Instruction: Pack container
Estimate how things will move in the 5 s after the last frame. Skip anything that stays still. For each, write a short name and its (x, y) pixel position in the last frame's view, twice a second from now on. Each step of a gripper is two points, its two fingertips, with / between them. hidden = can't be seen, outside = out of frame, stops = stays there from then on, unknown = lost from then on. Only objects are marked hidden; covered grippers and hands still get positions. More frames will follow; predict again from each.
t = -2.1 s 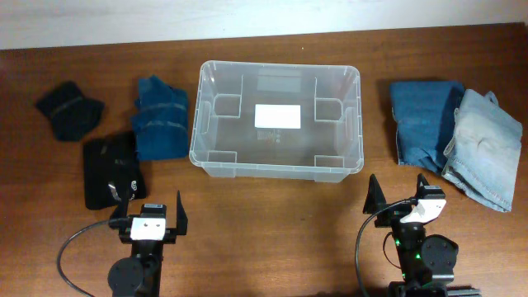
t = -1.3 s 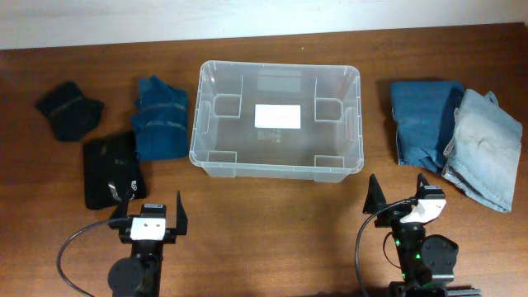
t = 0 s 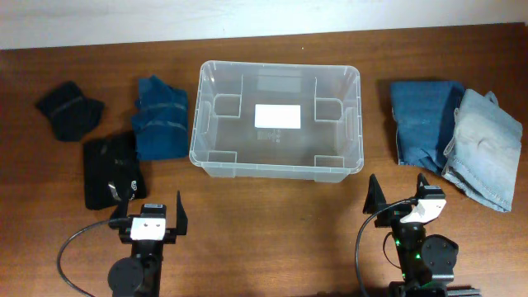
light blue folded jeans: (484, 150) (484, 150) (484, 150) (484, 150) (484, 150) (484, 150) (484, 150) (485, 150) (485, 149) (486, 148) (485, 126)
robot's right gripper: (373, 176)/(413, 177) (373, 176)/(413, 176) (373, 177)/(414, 178) (385, 132)/(429, 137) (421, 76)/(469, 89) (434, 117)/(476, 125) (447, 124)/(486, 141) (437, 124)/(475, 138) (449, 135)/(478, 143) (468, 142)/(469, 142) (476, 128)/(476, 129)

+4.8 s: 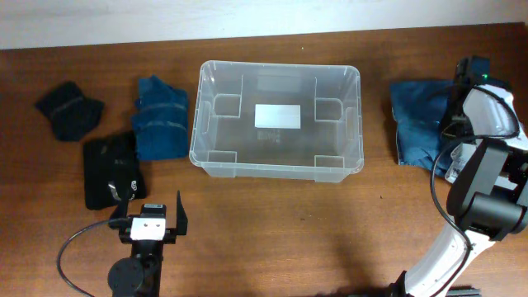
light blue folded jeans: (488, 147) (482, 96) (389, 64) (343, 73) (332, 116) (325, 121) (318, 124) (300, 126) (297, 125) stops
robot's right gripper: (468, 142)/(469, 142) (484, 82)/(484, 82) (387, 53)/(388, 53) (342, 63)/(343, 63) (329, 97)/(329, 97) (321, 111)/(322, 111) (317, 112)/(323, 113) (289, 108)/(313, 107) (332, 68)/(363, 71) (420, 82)/(454, 87) (398, 123)/(429, 119)

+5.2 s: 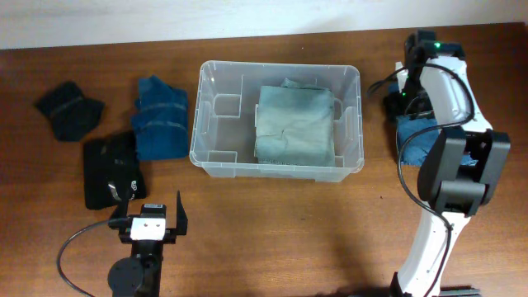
dark blue folded jeans: (435, 126) (436, 126) (446, 126) (413, 94) (380, 63) (349, 96) (325, 119) (315, 123) (300, 126) (298, 126) (300, 122)
robot's right gripper: (391, 124)/(421, 120) (396, 133)/(420, 129) (424, 135)/(424, 135) (435, 83)/(436, 83) (381, 47)/(382, 47) (328, 75)/(328, 75) (330, 112)/(330, 112) (285, 110)/(317, 108) (283, 121)/(316, 117) (298, 147)/(328, 144) (308, 137)/(338, 131)

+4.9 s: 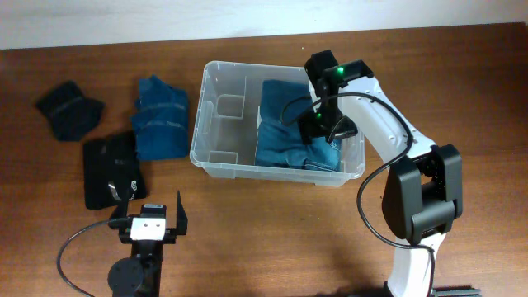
light blue folded jeans: (298, 128) (301, 111) (301, 108) (304, 113) stops
dark blue folded jeans: (299, 126) (301, 106) (302, 104) (305, 110) stops
blue taped cloth bundle: (161, 120) (161, 120) (161, 120) (161, 120) (161, 120) (161, 120) (161, 120) (161, 120) (161, 120) (161, 123) (171, 111)
clear plastic bin: (279, 123) (285, 107) (285, 106) (288, 111) stops
robot's left gripper: (130, 190)/(177, 192) (130, 190)/(177, 192) (130, 190)/(177, 192) (130, 190)/(176, 192) (130, 190)/(176, 192) (134, 193)/(179, 194) (100, 150)/(151, 147) (129, 124)/(170, 123) (141, 123)/(177, 122) (159, 131)/(160, 131) (150, 110)/(153, 109)
robot's right gripper: (308, 141)/(337, 136) (310, 104)/(340, 98) (312, 119)/(342, 113) (318, 143)/(347, 139) (308, 126)/(343, 120) (386, 62)/(430, 71) (441, 64)/(484, 82) stops

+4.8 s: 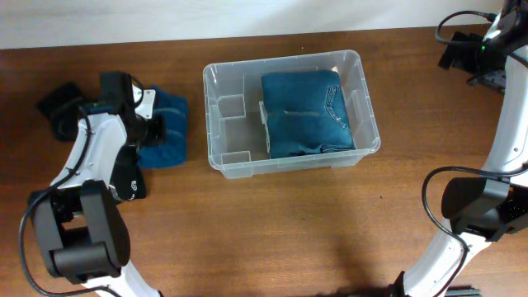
blue taped cloth bundle: (162, 127) (185, 86) (241, 93) (242, 110) (243, 123) stops
black folded garment with white logo: (113, 170) (113, 170) (113, 170) (113, 170) (113, 170) (113, 170) (114, 170) (114, 170) (128, 148) (162, 96) (207, 82)
robot's left gripper: (157, 135)/(160, 135) (167, 82)/(171, 82) (232, 97)/(237, 97) (218, 105)/(257, 103) (163, 102)/(208, 99) (63, 131)/(108, 111) (102, 176)/(139, 159) (127, 176)/(127, 175) (114, 158)/(115, 158) (140, 99)/(140, 99) (215, 84)/(216, 84)

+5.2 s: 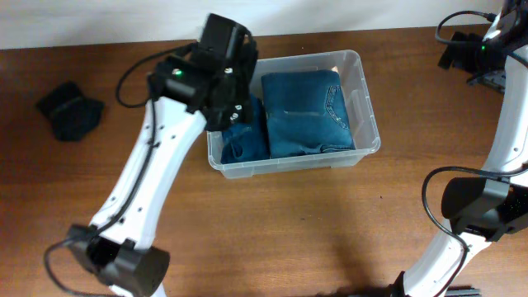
black folded garment with white logo: (229, 87) (235, 101) (244, 105) (243, 110) stops
small black cloth bundle: (70, 111) (70, 111) (70, 111) (70, 111) (70, 111) (71, 112) (75, 105) (121, 85) (203, 77) (253, 90) (304, 103)
robot's left gripper: (228, 89)/(229, 89) (223, 96)/(247, 90) (188, 74)/(233, 68) (53, 80)/(96, 62) (73, 112)/(107, 98) (85, 121)/(109, 112) (92, 122)/(93, 122) (104, 70)/(106, 70) (231, 74)/(233, 75) (266, 83)/(268, 84) (291, 98)/(294, 99)

